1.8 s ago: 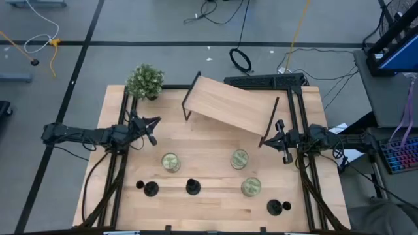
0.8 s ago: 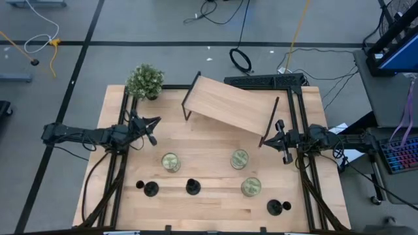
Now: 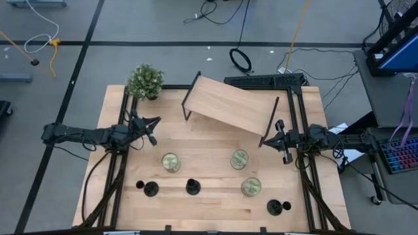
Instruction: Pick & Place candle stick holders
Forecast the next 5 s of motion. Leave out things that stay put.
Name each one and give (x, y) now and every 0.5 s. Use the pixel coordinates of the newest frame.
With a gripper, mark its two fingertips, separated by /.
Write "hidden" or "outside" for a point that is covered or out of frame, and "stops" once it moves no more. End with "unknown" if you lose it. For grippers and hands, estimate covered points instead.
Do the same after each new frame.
robot's right gripper: (263, 144)/(263, 144) (263, 144)/(263, 144) (263, 144)/(263, 144) (263, 144)/(263, 144) (263, 144)/(263, 144) (263, 144)/(263, 144) (263, 144)/(263, 144) (263, 144)/(263, 144) (266, 141)/(266, 141) (267, 139)/(267, 139) (264, 134)/(264, 134)

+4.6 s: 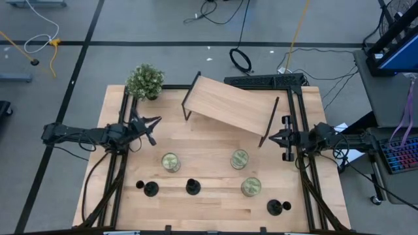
black candlestick holder: (278, 207) (278, 207) (278, 207) (278, 207) (278, 207) (278, 207) (277, 206) (277, 206) (276, 206) (274, 204) (267, 192)
robot's left gripper: (161, 117)/(162, 119) (162, 117)/(163, 119) (164, 121)/(165, 123) (166, 127)/(166, 129) stops
robot's right gripper: (267, 139)/(267, 139) (263, 133)/(263, 133) (263, 148)/(262, 145) (286, 178)/(278, 171) (293, 200)/(282, 195) (294, 207)/(284, 202) (287, 209)/(277, 203) (281, 209)/(271, 203) (278, 208)/(271, 204) (275, 206)/(274, 206) (269, 197)/(268, 196)

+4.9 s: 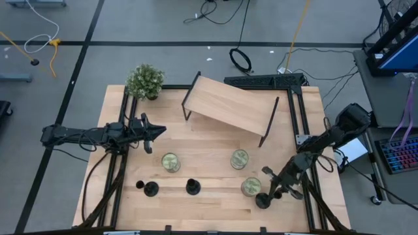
black candlestick holder: (268, 198) (262, 167) (259, 126) (261, 98) stops
robot's left gripper: (166, 127)/(166, 129) (166, 127)/(166, 129) (166, 127)/(166, 129) (166, 127)/(166, 128) (166, 127)/(166, 128) (166, 127)/(166, 128) (166, 133)/(166, 134) (164, 134)/(163, 139) (171, 135)/(170, 143) (185, 152)/(183, 160) (188, 171)/(185, 178)
robot's right gripper: (269, 199)/(268, 199) (270, 181)/(269, 180) (264, 113)/(264, 112) (262, 93)/(262, 93) (264, 95)/(264, 95) (263, 97)/(265, 96) (262, 97)/(267, 94) (263, 102)/(269, 97) (265, 111)/(271, 106) (263, 128)/(265, 121) (262, 154)/(260, 146)

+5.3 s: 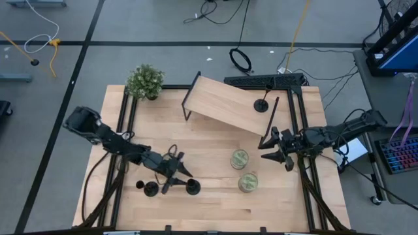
black candlestick holder: (193, 186) (194, 187) (200, 184) (224, 155) (235, 110) (234, 98) (234, 93) stops
robot's left gripper: (193, 178)/(190, 185) (196, 184)/(194, 190) (202, 187)/(201, 188) (230, 149)/(229, 150) (239, 100)/(239, 100) (235, 86)/(236, 86) (235, 86)/(236, 88) (231, 86)/(233, 91) (210, 100)/(210, 106) (180, 136)/(178, 142) (162, 162)/(159, 167)

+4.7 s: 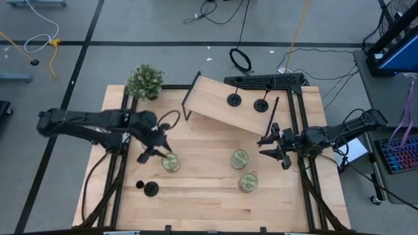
black candlestick holder: (148, 188) (148, 188) (147, 188) (147, 187) (153, 186) (166, 183) (190, 137) (205, 96) (206, 86) stops
robot's left gripper: (172, 152)/(168, 157) (157, 167)/(153, 172) (148, 178)/(144, 182) (150, 187)/(145, 192) (154, 187)/(151, 190) (169, 184)/(169, 185) (193, 133)/(193, 134) (209, 87)/(209, 87) (208, 78)/(208, 79) (205, 78)/(206, 79) (203, 75)/(206, 79)

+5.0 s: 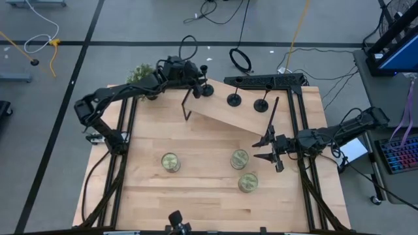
green glass jar candle: (171, 163) (171, 163) (171, 163) (171, 163) (171, 163) (171, 163) (181, 164) (193, 153) (199, 120) (196, 98) (197, 100)
robot's left gripper: (203, 75)/(206, 79) (201, 81)/(204, 87) (181, 115)/(183, 121) (172, 147)/(174, 154) (172, 161)/(173, 168) (173, 164)/(173, 169) (175, 169)/(175, 169) (189, 167)/(189, 167) (199, 117)/(199, 117) (194, 105)/(194, 105) (194, 102)/(194, 102)

